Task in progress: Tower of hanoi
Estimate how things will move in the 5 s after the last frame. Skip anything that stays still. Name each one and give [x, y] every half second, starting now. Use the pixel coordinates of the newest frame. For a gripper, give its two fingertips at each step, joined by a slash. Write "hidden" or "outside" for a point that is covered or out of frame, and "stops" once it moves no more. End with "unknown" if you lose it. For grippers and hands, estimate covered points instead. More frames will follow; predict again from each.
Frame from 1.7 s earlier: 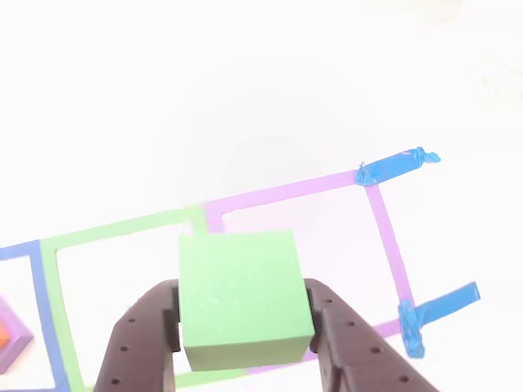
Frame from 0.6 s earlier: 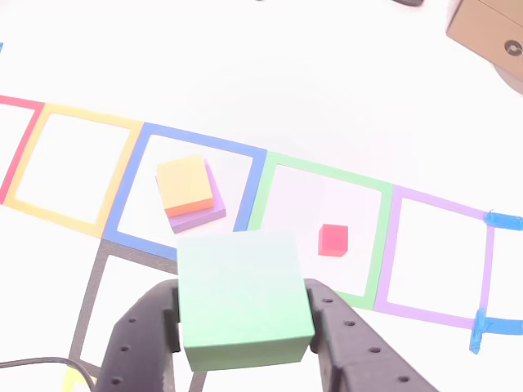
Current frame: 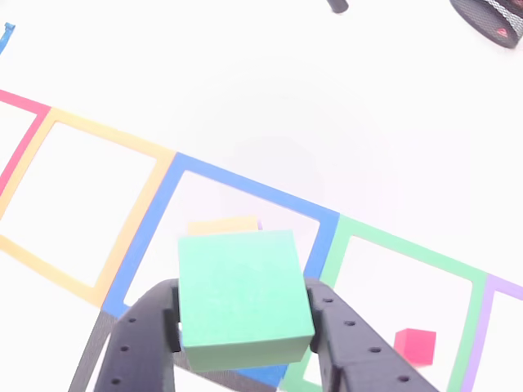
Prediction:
green block: [244, 299] [244, 299] [244, 299] [238, 309] [231, 321] [224, 334] [177, 286] [118, 223] [63, 191] hidden hidden
small red cube: [415, 347] hidden hidden hidden hidden hidden hidden [289, 254] [238, 210] [182, 242] [165, 303]
black two-finger gripper: [175, 283]/[307, 281] [175, 283]/[307, 281] [175, 283]/[307, 281] [150, 285]/[306, 281] [119, 287]/[303, 281] [89, 289]/[301, 281] [150, 288]/[301, 281] [234, 286]/[301, 281] [256, 285]/[301, 281] [162, 286]/[301, 281] [93, 288]/[301, 281]

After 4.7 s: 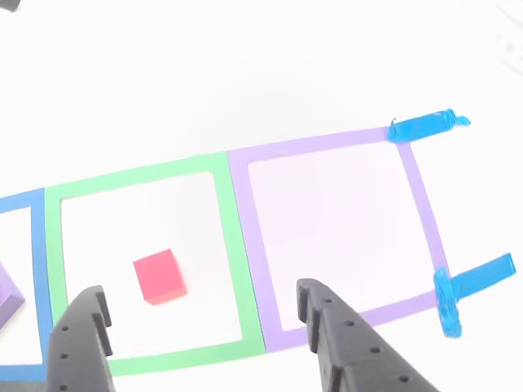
small red cube: [160, 277] [168, 320] [177, 363] [188, 365] [219, 348] [239, 336] [228, 323] [229, 316] [240, 307] [253, 295] [257, 290]
black two-finger gripper: [100, 287]/[301, 281] [88, 289]/[301, 281] [77, 291]/[301, 281] [77, 291]/[301, 281] [82, 290]/[301, 281] [85, 289]/[301, 281] [86, 289]/[301, 281] [117, 285]/[301, 281] [166, 282]/[301, 281] [201, 282]/[302, 281] [211, 282]/[303, 281]

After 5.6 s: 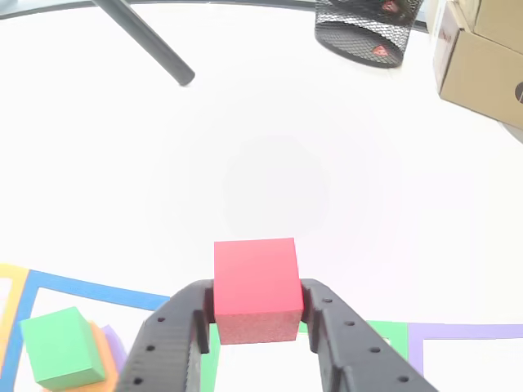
green block: [63, 349] [186, 313] [206, 321] [227, 329] [247, 336] [250, 335] [251, 327] [243, 310] hidden hidden hidden
small red cube: [257, 291] [257, 291] [257, 291] [257, 291] [257, 291] [257, 291] [257, 291] [253, 283] [276, 328] [300, 373] hidden
black two-finger gripper: [211, 282]/[303, 281] [211, 282]/[303, 281] [211, 282]/[303, 281] [211, 282]/[303, 281] [211, 282]/[303, 281] [211, 282]/[303, 280] [211, 281]/[303, 280] [205, 282]/[302, 281] [227, 283]/[301, 281] [248, 284]/[301, 281] [259, 285]/[301, 281]

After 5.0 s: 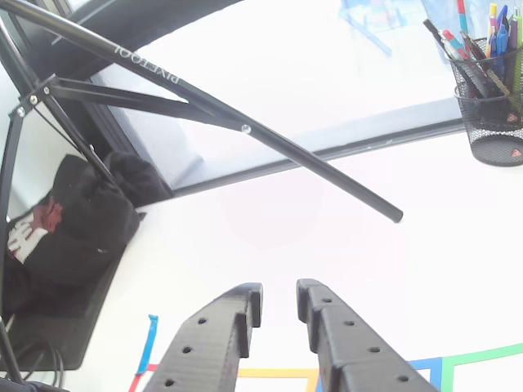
green block: hidden [381, 335] [281, 260] [181, 185] [72, 166] [34, 221] [26, 257] [24, 249] [32, 224] [37, 211] [36, 203]
small red cube: hidden [366, 319] [256, 248] [146, 177] [35, 164] [9, 227] [0, 265] [0, 258] [1, 228] [0, 213] [0, 205]
black two-finger gripper: [259, 285]/[301, 281] [259, 285]/[301, 281] [259, 285]/[301, 281] [259, 285]/[301, 281] [259, 285]/[301, 281] [260, 284]/[300, 281] [261, 284]/[300, 281] [261, 284]/[300, 281] [247, 284]/[300, 281] [245, 284]/[300, 281] [252, 284]/[300, 281]

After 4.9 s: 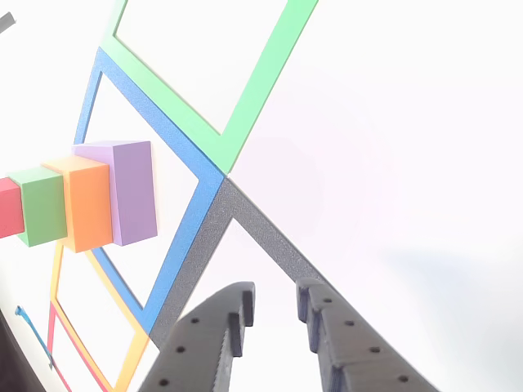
green block: [37, 206] [35, 195] [39, 223] [40, 230] [46, 250] [75, 324] [90, 351] stops
small red cube: [0, 208] [0, 196] [4, 226] [4, 234] [11, 256] [41, 335] [56, 362] stops

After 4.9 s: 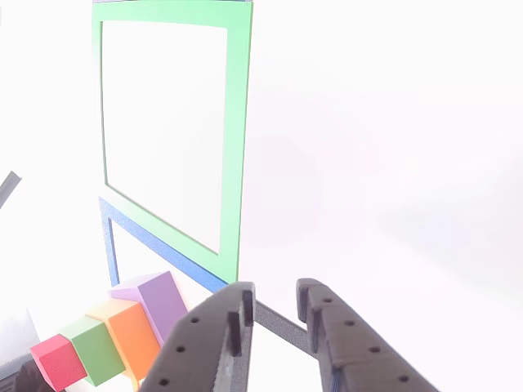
green block: [92, 350] [91, 350] [91, 350] [92, 351] [94, 353] [98, 359] [97, 359] [100, 362] [102, 365] stops
small red cube: [58, 362] [57, 361] [58, 361] [59, 363] [60, 364] [64, 372] [64, 372] [67, 375] [70, 378] stops

